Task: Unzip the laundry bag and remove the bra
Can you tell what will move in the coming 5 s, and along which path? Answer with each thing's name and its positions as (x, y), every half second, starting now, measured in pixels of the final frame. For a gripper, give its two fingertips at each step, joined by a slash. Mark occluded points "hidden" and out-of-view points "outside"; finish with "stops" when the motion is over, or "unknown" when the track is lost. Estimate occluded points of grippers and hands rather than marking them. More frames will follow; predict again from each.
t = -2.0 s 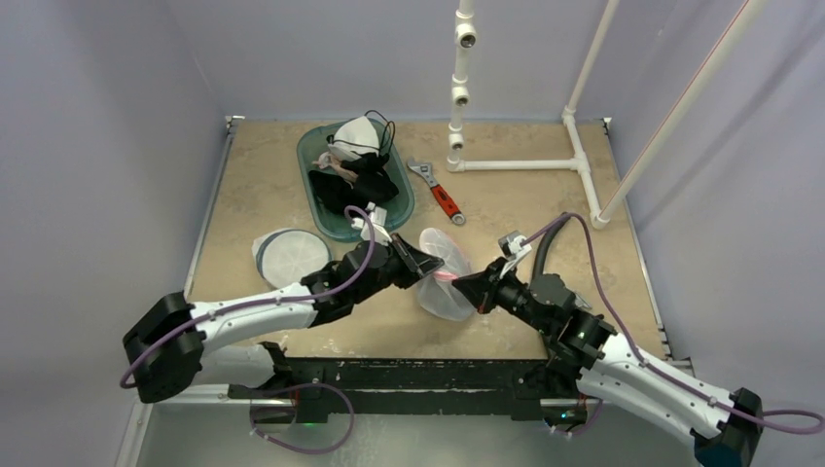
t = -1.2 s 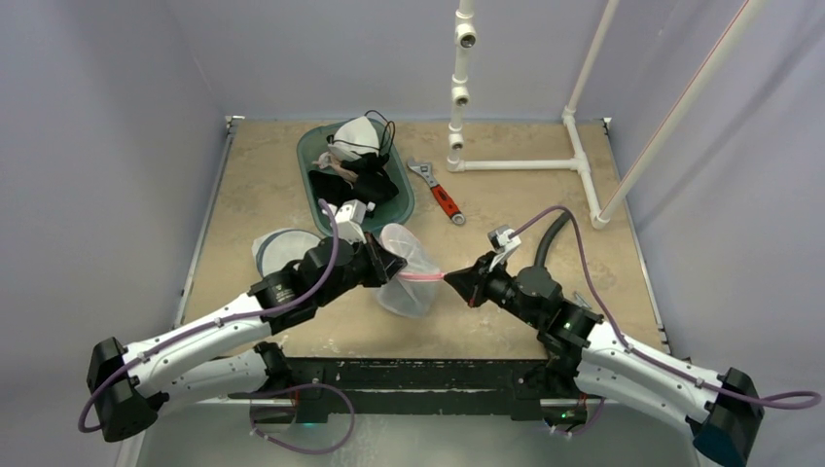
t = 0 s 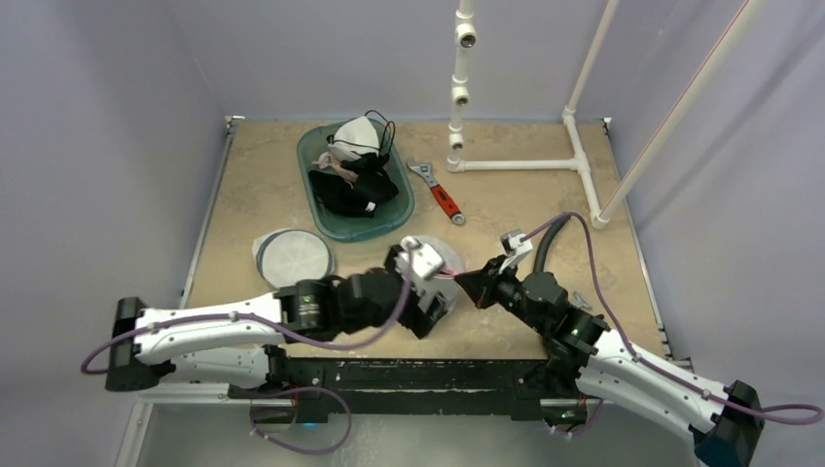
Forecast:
white mesh laundry bag with pink zipper: (429, 276) (433, 279) (432, 281) (431, 284) (425, 297) (426, 301) (427, 302) (423, 302) (419, 294) (423, 292) (427, 297)
robot's left gripper: (418, 275)/(445, 307) (426, 257)/(436, 300) (438, 261)/(437, 296) (437, 276)/(437, 278) (423, 286)/(424, 288) (406, 265)/(416, 306) (452, 266)/(459, 313) (450, 283)/(452, 295) (432, 283)/(433, 285) (405, 284)/(406, 287) (410, 258)/(428, 299)

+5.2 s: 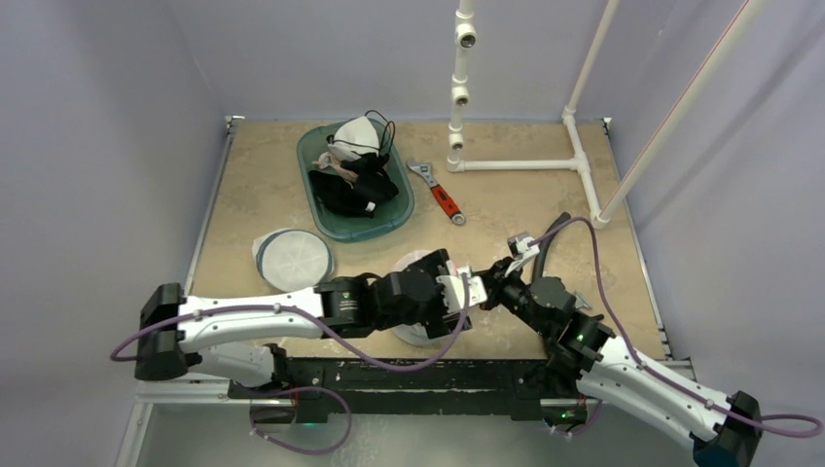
white mesh laundry bag with pink zipper: (427, 298) (426, 301) (424, 304) (426, 307) (421, 306) (430, 276) (433, 277) (438, 292) stops
robot's left gripper: (445, 269)/(459, 312) (446, 270)/(461, 305) (445, 285)/(446, 287) (432, 283)/(433, 285) (422, 282)/(422, 284) (436, 252)/(436, 254) (440, 254)/(444, 265) (438, 264)/(460, 298) (390, 275)/(421, 278) (397, 288)/(421, 279) (408, 291)/(412, 289)
robot's right gripper: (460, 275)/(460, 275) (456, 281)/(456, 281) (453, 282)/(453, 282) (453, 275)/(453, 275) (456, 272)/(456, 272) (466, 264)/(486, 259) (481, 260)/(501, 259) (465, 269)/(486, 265) (448, 255)/(469, 249) (440, 258)/(461, 250) (425, 266)/(445, 255)

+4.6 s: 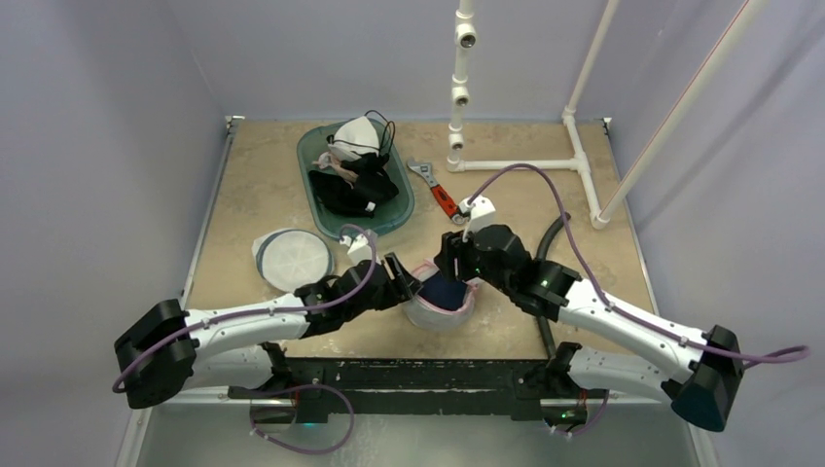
white mesh laundry bag with pink zipper: (441, 293) (438, 290) (435, 287) (432, 284) (427, 265) (428, 278) (433, 286) (438, 294) stops
navy blue bra: (442, 292) (438, 292) (434, 292) (431, 292) (415, 276) (409, 281) (411, 281) (414, 281) stops
robot's left gripper: (402, 289)/(420, 283) (409, 291)/(412, 289) (408, 290)/(411, 289) (401, 283)/(403, 282) (383, 265)/(384, 264) (375, 283)/(376, 282) (369, 288)/(381, 279) (378, 288)/(391, 282) (387, 290)/(391, 289) stops
robot's right gripper: (435, 258)/(455, 250) (421, 266)/(442, 254) (440, 263)/(445, 259) (446, 243)/(446, 243) (461, 235)/(461, 235) (476, 256)/(487, 257) (450, 256)/(468, 253) (421, 289)/(438, 284) (419, 288)/(436, 287) stops

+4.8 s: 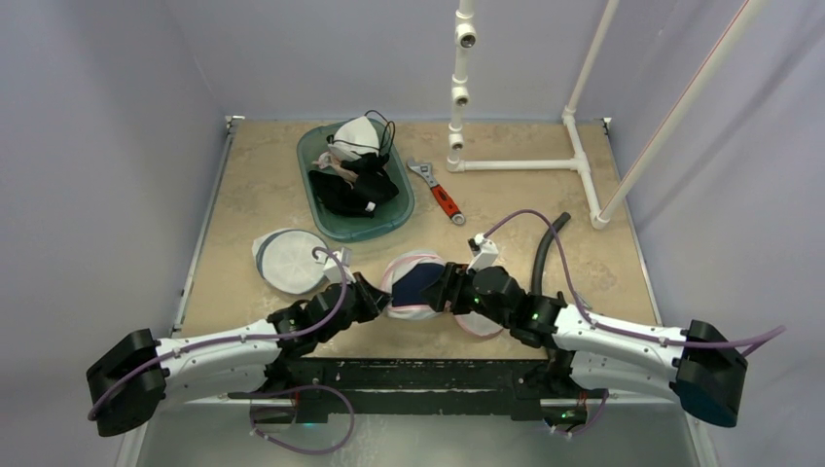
navy blue bra: (418, 285) (417, 285) (416, 284) (418, 282) (419, 284) (422, 287) (424, 289) (428, 291) (424, 284) (423, 270) (439, 256)
robot's left gripper: (389, 295)/(391, 295) (390, 295)/(392, 295) (391, 299)/(393, 298) (391, 298)/(392, 298) (392, 301)/(393, 301) (394, 301)/(395, 301) (394, 301)/(395, 301) (392, 297)/(393, 297) (388, 300)/(389, 299) (384, 298)/(394, 295) (374, 269)/(396, 264)
robot's right gripper: (420, 293)/(439, 292) (416, 296)/(433, 294) (416, 291)/(420, 291) (419, 286)/(419, 286) (417, 281)/(425, 280) (418, 283)/(430, 282) (422, 283)/(422, 283) (427, 284)/(427, 284) (425, 286)/(425, 286) (434, 264)/(434, 264) (457, 233)/(457, 233)

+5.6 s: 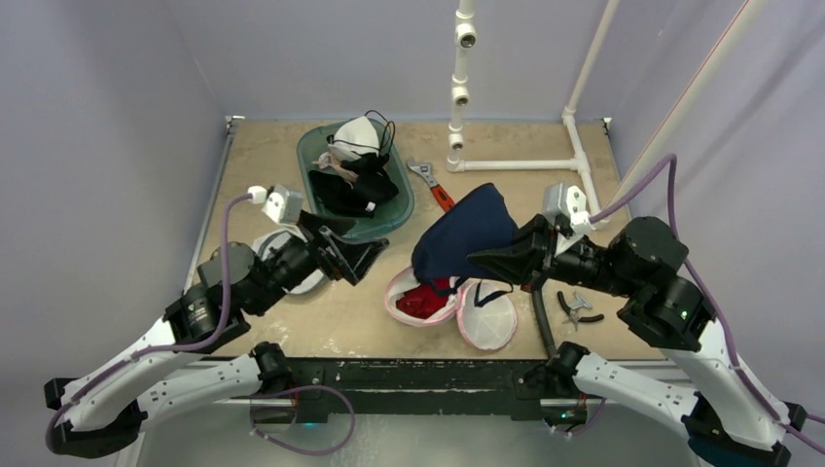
navy blue bra: (465, 240) (474, 266) (470, 267) (473, 265) (468, 259) (441, 248) (416, 244) (410, 259) stops
robot's left gripper: (359, 219)/(389, 239) (437, 224)/(451, 268) (419, 220)/(431, 271) (459, 233)/(468, 272) (464, 253)/(464, 255) (423, 231)/(424, 233) (399, 234)/(399, 237) (395, 252)/(395, 255) (398, 250)/(398, 253) (403, 247)/(404, 250) (402, 245)/(403, 248)
robot's right gripper: (468, 250)/(468, 250) (476, 271)/(476, 271) (476, 276)/(476, 276) (473, 278)/(473, 278) (471, 279)/(471, 279) (477, 303)/(480, 256) (471, 265)/(483, 222) (450, 240)/(462, 197) (428, 226)/(440, 183) (419, 232)/(433, 193) (426, 223)/(436, 200)

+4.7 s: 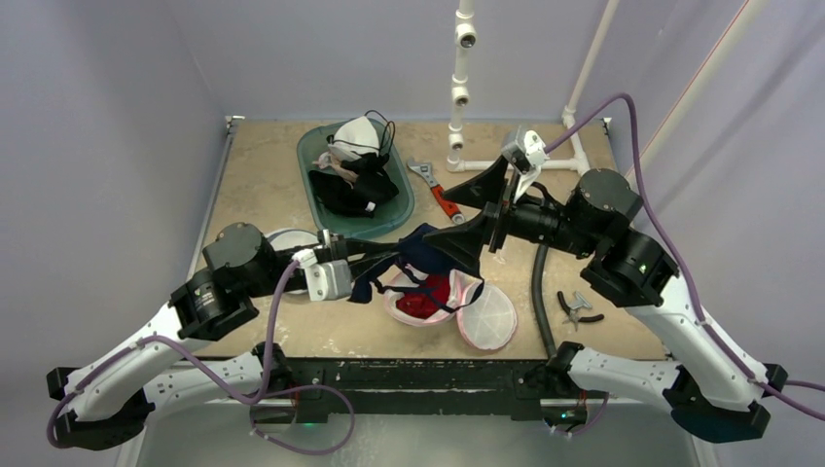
navy blue bra: (419, 264) (414, 255) (421, 262) (431, 274) (432, 291) (436, 290) (414, 242) (379, 176) (369, 162) (365, 163) (361, 170)
robot's left gripper: (402, 246)/(403, 248) (404, 246)/(404, 249) (384, 219)/(398, 272) (400, 212)/(412, 272) (446, 242)/(445, 285) (450, 261)/(450, 268) (422, 205)/(424, 207) (382, 122)/(385, 123) (355, 99)/(357, 100) (379, 116)/(380, 117) (361, 137)/(362, 137)
robot's right gripper: (425, 232)/(442, 193) (428, 214)/(430, 209) (433, 202)/(433, 202) (446, 237)/(446, 237) (454, 259)/(454, 259) (452, 256)/(452, 256) (473, 248)/(495, 197) (456, 258)/(480, 227) (451, 266)/(473, 237) stops

